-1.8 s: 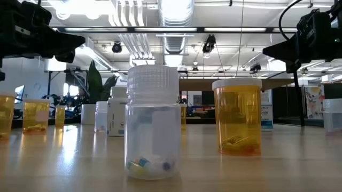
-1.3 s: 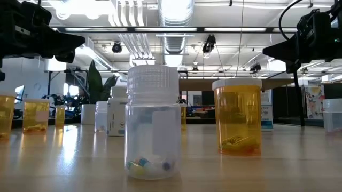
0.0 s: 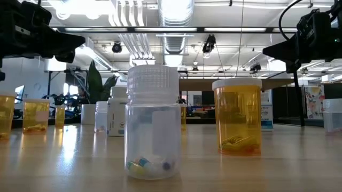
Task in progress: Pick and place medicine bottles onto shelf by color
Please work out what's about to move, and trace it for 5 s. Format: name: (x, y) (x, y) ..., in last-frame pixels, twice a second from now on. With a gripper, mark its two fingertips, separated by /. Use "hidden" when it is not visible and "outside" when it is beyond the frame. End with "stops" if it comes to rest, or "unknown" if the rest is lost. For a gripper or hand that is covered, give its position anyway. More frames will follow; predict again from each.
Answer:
small amber pill bottle: (181, 117) (181, 117) (181, 117) (181, 117) (181, 117) (181, 117) (181, 117) (181, 117) (182, 118) (200, 91) (221, 58)
robot's left gripper: (86, 49)/(86, 49) (86, 43)/(86, 43) (83, 6)/(83, 6) (104, 52)/(104, 50) (128, 67)/(127, 62) (167, 77)/(171, 73) (175, 108)/(183, 112) (178, 108)/(186, 110) (182, 108)/(187, 108) (184, 107)/(187, 107) (224, 53)/(228, 49)

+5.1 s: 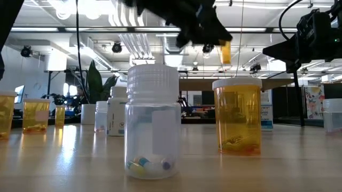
small amber pill bottle: (226, 52) (189, 57) (181, 74) stops
robot's left gripper: (222, 43)/(226, 40) (187, 52)/(190, 51) (179, 70)/(182, 69) (177, 72)/(182, 70) (173, 62)/(182, 58) (164, 33)/(172, 27) (160, 26)/(161, 14) (168, 26)/(170, 10) (178, 15)/outside (156, 42)/(156, 33) (100, 59)/(96, 53)
robot's right gripper: (262, 61)/(262, 61) (262, 61)/(262, 61) (262, 61)/(262, 61) (262, 61)/(262, 61) (262, 61)/(262, 61) (262, 61)/(262, 61) (262, 61)/(262, 61) (262, 61)/(262, 61) (262, 58)/(262, 58) (271, 47)/(271, 47) (275, 60)/(275, 60)

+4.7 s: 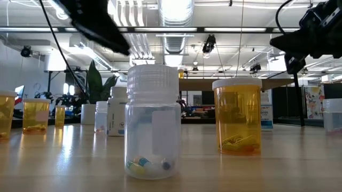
small amber pill bottle: (60, 116) (60, 116) (60, 116) (60, 116) (60, 116) (57, 116) (88, 91) (155, 46) (192, 42) (184, 67) (181, 71)
robot's left gripper: (126, 54)/(126, 49) (84, 52)/(81, 47) (57, 76)/(74, 79) (54, 97)/(72, 99) (52, 107)/(65, 110) (53, 110)/(61, 113) (84, 101)/(88, 102) (163, 27)/(166, 23) (194, 47)/(197, 46) (181, 66)/(185, 65) (177, 70)/(181, 70)
robot's right gripper: (269, 55)/(269, 55) (277, 64)/(277, 64) (272, 71)/(272, 71) (273, 78)/(273, 78) stops

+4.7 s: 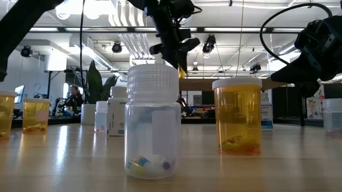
clear plastic pill bottle: (334, 116) (334, 116) (334, 116) (334, 116) (334, 116) (334, 116) (334, 116) (333, 116) (330, 108) (266, 59) (217, 53)
robot's left gripper: (178, 69)/(182, 69) (176, 71)/(181, 71) (173, 67)/(182, 67) (163, 36)/(171, 32) (161, 38)/(166, 31) (149, 55)/(152, 47) (149, 60)/(153, 54) (150, 58)/(154, 51) (150, 58)/(154, 51) (152, 54)/(156, 47) (152, 55)/(156, 46)
robot's right gripper: (273, 78)/(273, 78) (273, 78)/(273, 78) (273, 78)/(273, 78) (274, 83)/(274, 83) (266, 55)/(265, 57) (305, 75)/(300, 78) outside/(336, 97) outside/(335, 102) (339, 111)/(331, 109) (262, 28)/(259, 33) (211, 58)/(214, 60)

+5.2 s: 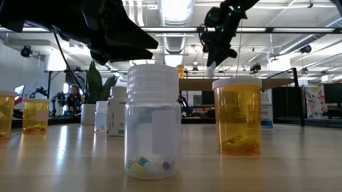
clear plastic pill bottle: (211, 69) (205, 73) (204, 74) stops
clear plastic pill bottle: hidden hidden hidden hidden hidden hidden hidden hidden hidden (305, 50) (233, 46)
robot's left gripper: (152, 55)/(157, 46) (152, 55)/(157, 46) (151, 55)/(156, 46) (151, 55)/(156, 47) (151, 56)/(156, 47) (151, 56)/(156, 48) (152, 57)/(156, 49) (151, 57)/(156, 49) (151, 57)/(156, 49) (156, 51)/(161, 46) (205, 57)/(216, 58)
robot's right gripper: (209, 66)/(212, 67) (203, 71)/(207, 73) (203, 72)/(206, 73) (200, 64)/(206, 67) (244, 33)/(245, 37) outside outside outside outside (286, 29)/(279, 35) (242, 41)/(237, 47)

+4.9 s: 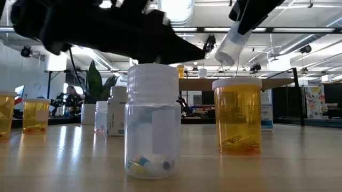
clear plastic pill bottle: (234, 44) (231, 52) (227, 49) (225, 50) (224, 45) (225, 34) (227, 29) (230, 26) hidden hidden hidden
robot's left gripper: (195, 55)/(204, 56) (221, 54)/(233, 54) (220, 57)/(231, 56) (220, 59)/(228, 58) (220, 54)/(229, 52) (222, 47)/(231, 44) (222, 47)/(231, 43) (211, 77)/(227, 76) stops
robot's right gripper: (240, 37)/(236, 43) (236, 44)/(233, 49) (231, 41)/(229, 46) (249, 47)/(241, 52) (243, 25)/(236, 38) (230, 23)/(224, 34) (227, 21)/(224, 28) (236, 19)/(236, 26) (203, 51)/(206, 53) (195, 73)/(198, 74) (198, 68)/(203, 70)

